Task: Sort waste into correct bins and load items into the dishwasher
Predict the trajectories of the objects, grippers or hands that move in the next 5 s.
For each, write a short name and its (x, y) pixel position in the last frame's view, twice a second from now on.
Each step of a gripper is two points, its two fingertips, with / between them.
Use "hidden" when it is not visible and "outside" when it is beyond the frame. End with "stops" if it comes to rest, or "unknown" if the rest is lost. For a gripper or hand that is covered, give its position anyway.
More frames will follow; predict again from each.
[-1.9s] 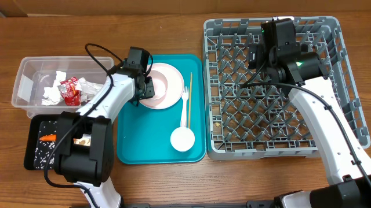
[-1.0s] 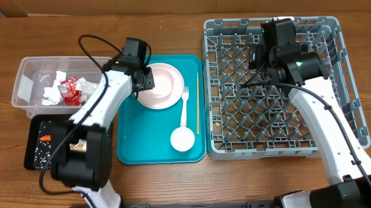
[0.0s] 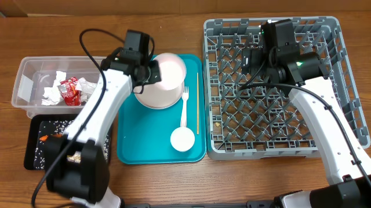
small pink bowl: (168, 71) (189, 71) (202, 72) (202, 72) (203, 73) (208, 72) (250, 42) (275, 35) (261, 43) (254, 47) (249, 50)
robot's left gripper: (152, 75)/(153, 75) (183, 71)/(183, 71) (185, 71)/(185, 71) (186, 72)/(186, 72) (186, 72)/(186, 72) (178, 72)/(199, 73) (165, 72)/(188, 71) (159, 71)/(183, 69) (157, 72)/(180, 70) stops
robot's right gripper: (247, 59)/(280, 59) (227, 68)/(255, 67) (214, 72)/(237, 70) (213, 75)/(225, 73) (216, 72)/(219, 71) (223, 70)/(223, 70) (277, 44)/(277, 44) (289, 39)/(289, 39) (272, 43)/(272, 43) (266, 50)/(266, 50) (260, 50)/(260, 50)

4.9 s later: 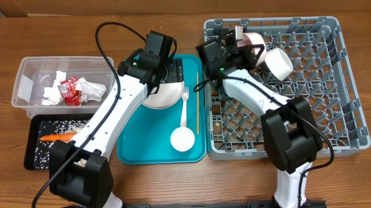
small pink bowl: (251, 49) (241, 56) (238, 62) (235, 66) hidden hidden (233, 68) stops
white cup: (183, 139) (183, 139) (183, 139) (183, 139) (183, 139) (183, 139) (183, 139) (183, 139) (183, 139) (180, 140) (182, 126)
robot's left gripper: (154, 72)/(178, 69) (154, 72)/(178, 70) (154, 72)/(178, 70) (150, 72)/(175, 70) (139, 76)/(163, 71) (131, 87)/(159, 80) (131, 113)/(159, 109) (145, 131)/(171, 130) (154, 138)/(178, 138) (167, 143)/(170, 143) (171, 133)/(171, 133)
robot's right gripper: (263, 49)/(263, 49) (247, 53)/(260, 50) (245, 55)/(263, 48) (226, 58)/(245, 49) (223, 72)/(246, 62) (225, 77)/(258, 75) (226, 97)/(258, 95) (229, 98)/(262, 96) (235, 99)/(267, 98) (235, 99)/(267, 98) (225, 104)/(255, 103)

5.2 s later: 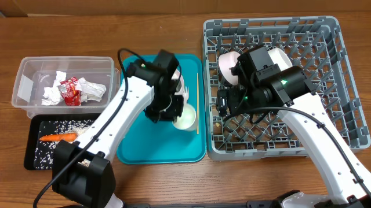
white cup: (185, 117) (183, 90) (185, 83) (194, 85) (205, 89) (204, 88) (201, 88) (203, 88) (203, 87) (211, 77) (221, 70)
robot's left gripper: (175, 120)/(175, 120) (168, 89)/(168, 89) (176, 79)/(176, 79) (185, 81)/(185, 81) (197, 84)/(197, 84) (198, 82)/(198, 82) (196, 80)/(196, 81) (197, 82)/(197, 82) (196, 85)/(197, 86) (192, 87)/(193, 90) (186, 87)/(187, 88)
robot's right gripper: (218, 108)/(247, 106) (227, 101)/(251, 100) (222, 101)/(234, 95) (219, 100)/(220, 86) (220, 100)/(218, 85) (214, 103)/(211, 88) (209, 104)/(206, 88) (205, 105)/(203, 90) (209, 98)/(207, 84) (217, 88)/(216, 75) (222, 77)/(233, 72)

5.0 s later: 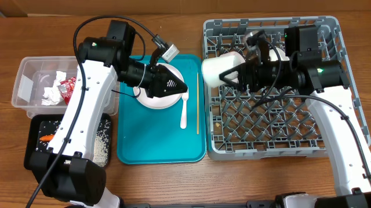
white cup: (221, 70) (234, 79) (247, 87) (255, 95) (250, 103) stops
robot's left gripper: (186, 87)/(187, 88) (183, 88)/(184, 89) (183, 89)/(184, 90) (182, 89)/(184, 90) (182, 89)/(183, 90) (178, 85)/(179, 85) (151, 76)/(158, 76) (139, 94)/(149, 91) (135, 101)/(147, 98) (133, 102)/(143, 97) (136, 103)/(142, 100)
robot's right gripper: (222, 77)/(233, 72) (256, 91)/(274, 93) (258, 102)/(276, 105) (261, 102)/(269, 104) (260, 102)/(270, 104) (257, 96)/(272, 99) (252, 92)/(274, 96) stops

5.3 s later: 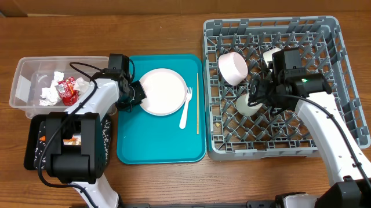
pale pink plate: (162, 92) (159, 83) (155, 75) (172, 91) (182, 98) (186, 100) (188, 102) (189, 104) (191, 106) (223, 97) (262, 85)
robot's left gripper: (139, 101)/(139, 101) (138, 100)/(138, 100) (128, 84)/(128, 84) (140, 99)/(141, 99) (155, 100)/(156, 100) (155, 101)/(155, 101) (164, 104)/(164, 104) (165, 104)/(165, 104) (159, 104)/(166, 104) (158, 105)/(176, 104) (153, 108)/(179, 106)
robot's right gripper: (251, 93)/(274, 98) (250, 93)/(275, 98) (245, 94)/(272, 99) (232, 81)/(257, 86) (211, 96)/(236, 96) (199, 105)/(224, 101) (198, 104)/(222, 101) (207, 103)/(216, 101) (209, 102)/(211, 102) (218, 100)/(219, 100) (280, 77)/(282, 77)

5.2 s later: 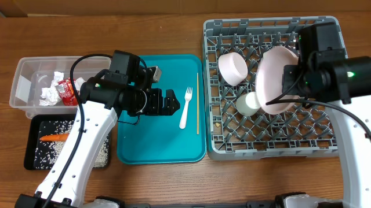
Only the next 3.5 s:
pale pink plate: (278, 80) (290, 95) (291, 103) (291, 105) stops
robot's left gripper: (153, 108)/(179, 106) (150, 107)/(177, 105) (149, 107)/(176, 105) (148, 107)/(175, 105) (148, 107)/(175, 105) (153, 107)/(172, 106) (159, 101)/(177, 100) (169, 104)/(185, 104)
robot's right gripper: (295, 82)/(298, 82) (310, 91)/(312, 91) (302, 97)/(305, 97) (287, 97)/(312, 97) (271, 82)/(306, 85) (248, 98)/(278, 102) stops

